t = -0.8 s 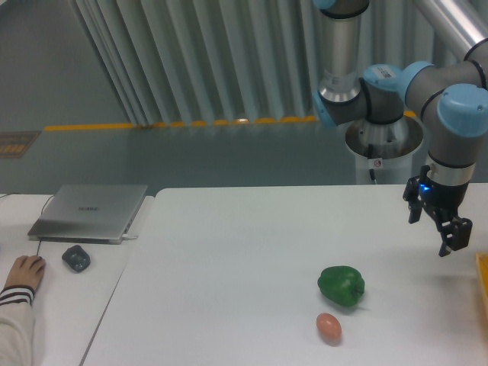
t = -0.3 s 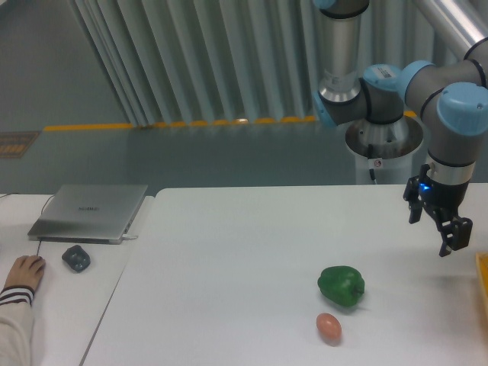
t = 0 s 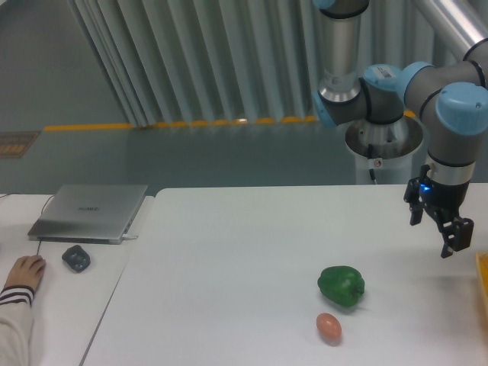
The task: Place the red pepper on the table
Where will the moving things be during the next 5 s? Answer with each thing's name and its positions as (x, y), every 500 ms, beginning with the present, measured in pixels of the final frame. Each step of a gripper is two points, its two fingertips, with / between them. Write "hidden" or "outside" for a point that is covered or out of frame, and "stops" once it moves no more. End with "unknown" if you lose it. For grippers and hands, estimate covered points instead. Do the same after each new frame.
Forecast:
gripper: (445, 253)/(416, 224) (453, 260)/(421, 233) outside/(465, 230) outside outside outside outside outside outside outside outside

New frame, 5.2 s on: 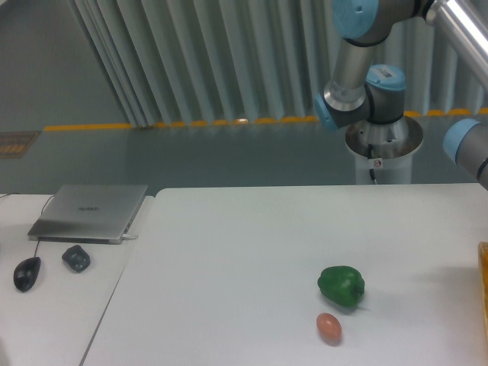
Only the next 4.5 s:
red bell pepper: hidden hidden hidden (475, 258) (429, 265) (411, 272) (396, 277) (397, 284) (418, 311) (434, 319)
gripper: outside outside outside outside/(472, 247) (437, 272)/(412, 254) (415, 286)/(390, 270) (412, 285)/(389, 270) (408, 286)/(382, 267) (420, 286)/(384, 262) (426, 287)/(393, 261)

